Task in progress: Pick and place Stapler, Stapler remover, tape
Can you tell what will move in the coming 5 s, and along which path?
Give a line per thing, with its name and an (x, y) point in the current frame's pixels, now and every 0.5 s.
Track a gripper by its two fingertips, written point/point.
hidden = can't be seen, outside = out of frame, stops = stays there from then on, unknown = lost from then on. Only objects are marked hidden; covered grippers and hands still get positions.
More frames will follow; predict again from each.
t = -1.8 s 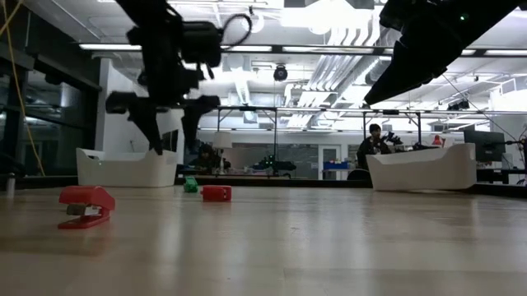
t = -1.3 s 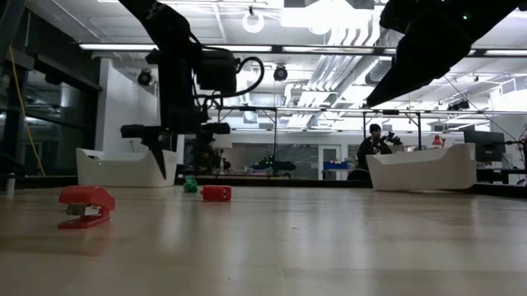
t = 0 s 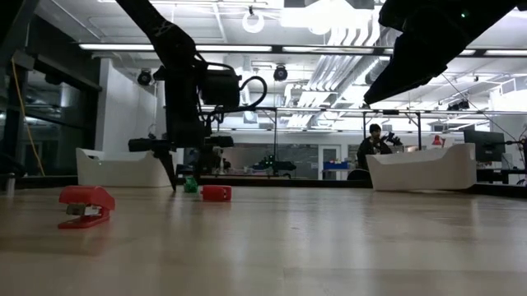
small green tape dispenser: (190, 185) (190, 185) (190, 185) (190, 185) (190, 185) (189, 185) (193, 182) (226, 163) (263, 136) (270, 130) (277, 123)
robot's left gripper: (194, 189)/(176, 191) (196, 189)/(177, 191) (197, 189)/(178, 192) (197, 190)/(178, 193) (197, 190)/(177, 193) (193, 191)/(177, 193) (187, 192)/(179, 193) (222, 176)/(215, 179) (272, 133)/(267, 137) (283, 124)/(279, 128) (284, 124)/(279, 128)
robot's right gripper: (366, 100)/(366, 102) (366, 100)/(366, 102) (366, 100)/(366, 103) (366, 100)/(366, 103) (366, 100)/(366, 103) (366, 99)/(367, 103) (366, 99)/(367, 103) (346, 96)/(349, 98) (304, 107)/(310, 105) (286, 122)/(294, 117) (282, 116)/(292, 111)

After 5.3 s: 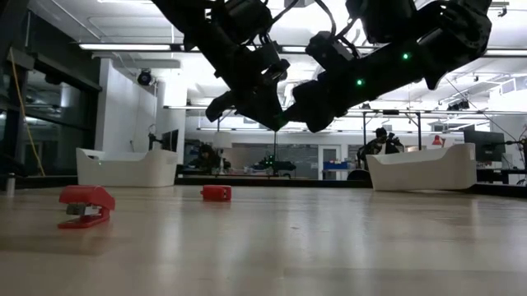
small green tape dispenser: (281, 119) (281, 120) (281, 120) (281, 120) (281, 119) (283, 120) hidden (397, 148) (398, 151) hidden hidden
robot's left gripper: (284, 124)/(279, 128) (284, 124)/(279, 128) (287, 121)/(282, 126) (287, 121)/(283, 125) (289, 119)/(281, 127) (261, 133)/(249, 143) (254, 137)/(241, 146) (256, 137)/(243, 146) (255, 138)/(243, 147) (234, 137)/(220, 144) (207, 132)/(187, 133)
robot's right gripper: (281, 117)/(289, 113) (282, 120)/(286, 117) (279, 122)/(286, 117) (284, 120)/(287, 118) (284, 119)/(287, 117) (293, 121)/(297, 119) (348, 116)/(353, 115) (391, 139)/(396, 138) (400, 148)/(407, 146) (398, 148)/(410, 144) (385, 133)/(397, 129)

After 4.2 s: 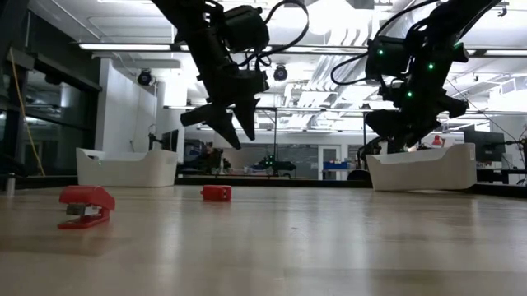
robot's left gripper: (252, 139)/(240, 148) (223, 125)/(207, 129) (191, 154)/(168, 155) (205, 165)/(181, 169) (210, 179)/(186, 184) (215, 179)/(190, 184) (230, 174)/(196, 184) (223, 191)/(191, 199) (226, 193)/(196, 200) (220, 196)/(197, 199) (215, 196)/(204, 198)
robot's right gripper: (400, 148)/(409, 146) (395, 144)/(409, 139) (380, 127)/(391, 123) (372, 121)/(383, 118) (368, 116)/(378, 113) stops

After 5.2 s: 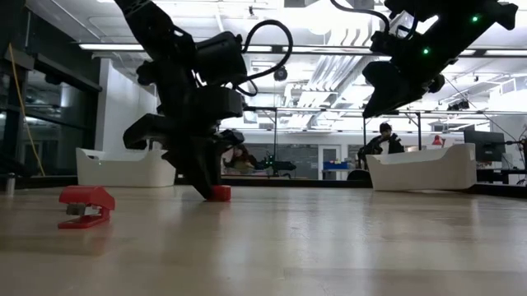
red staple remover: (217, 193) (245, 178) (287, 131) (291, 126) (291, 125) (293, 123) (293, 123) (300, 124) (329, 126) (380, 137) (405, 149)
robot's left gripper: (214, 196)/(209, 197) (242, 180)/(238, 182) (284, 133)/(281, 135) (288, 127)/(286, 130) (288, 127)/(286, 130) (291, 125)/(289, 128) (293, 123)/(291, 125) (290, 125)/(286, 130) (246, 149)/(237, 156) (240, 152)/(230, 158) (232, 155)/(222, 161)
robot's right gripper: (365, 116)/(374, 114) (348, 100)/(356, 99) (326, 114)/(329, 109) (298, 122)/(303, 113) (294, 125)/(299, 117) (292, 126)/(297, 118) (294, 123)/(296, 120) (296, 125)/(298, 123) (325, 124)/(328, 121) (382, 134)/(386, 133) (404, 151)/(409, 149)

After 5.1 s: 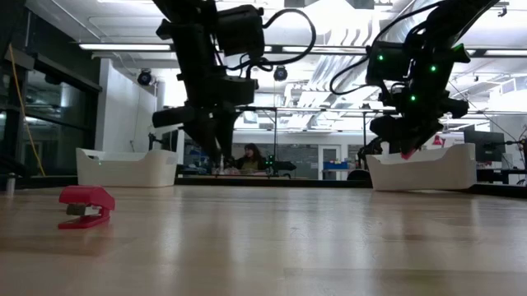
red mini stapler: (86, 206) (86, 206) (86, 206) (86, 206) (86, 206) (86, 206) (86, 206) (86, 206) (82, 206) (150, 193) (239, 157)
robot's left gripper: (228, 156)/(217, 162) (204, 173)/(190, 177) (160, 179)/(135, 176) (143, 177)/(110, 177) (130, 166)/(90, 172) (141, 169)/(100, 176) (137, 187)/(61, 195) (124, 211)/(50, 217) (101, 224)/(59, 226) (129, 215)/(108, 217) (257, 145)/(246, 151)
robot's right gripper: (406, 152)/(411, 150) (405, 155)/(415, 151) (404, 155)/(416, 151) (404, 157)/(415, 152) (403, 157)/(414, 153) (400, 156)/(411, 152) (400, 156)/(411, 152) (398, 156)/(409, 152) (395, 156)/(406, 151) (381, 150)/(390, 146) (358, 116)/(365, 112)

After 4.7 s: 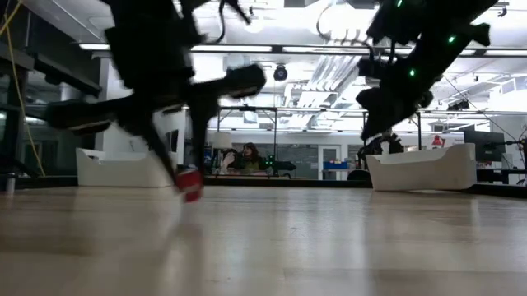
red mini stapler: (189, 185) (264, 143) (280, 135) (293, 129) (301, 125) (301, 125) (301, 125) (306, 123) (315, 119) (339, 125) (367, 135)
robot's left gripper: (194, 190)/(177, 195) (267, 140)/(259, 146) (288, 134)/(283, 139) (297, 127)/(292, 133) (298, 127)/(294, 133) (297, 127)/(293, 133) (297, 127)/(293, 133) (300, 126)/(289, 138) (271, 109)/(256, 125) (227, 119)/(209, 132) (224, 120)/(206, 133)
robot's right gripper: (365, 141)/(373, 137) (360, 114)/(366, 108) (326, 144)/(333, 133) (299, 134)/(307, 125) (299, 130)/(304, 124) (299, 129)/(302, 125) (299, 129)/(302, 126) (299, 129)/(302, 126) (310, 132)/(313, 128) (339, 95)/(344, 92) (365, 106)/(370, 105)

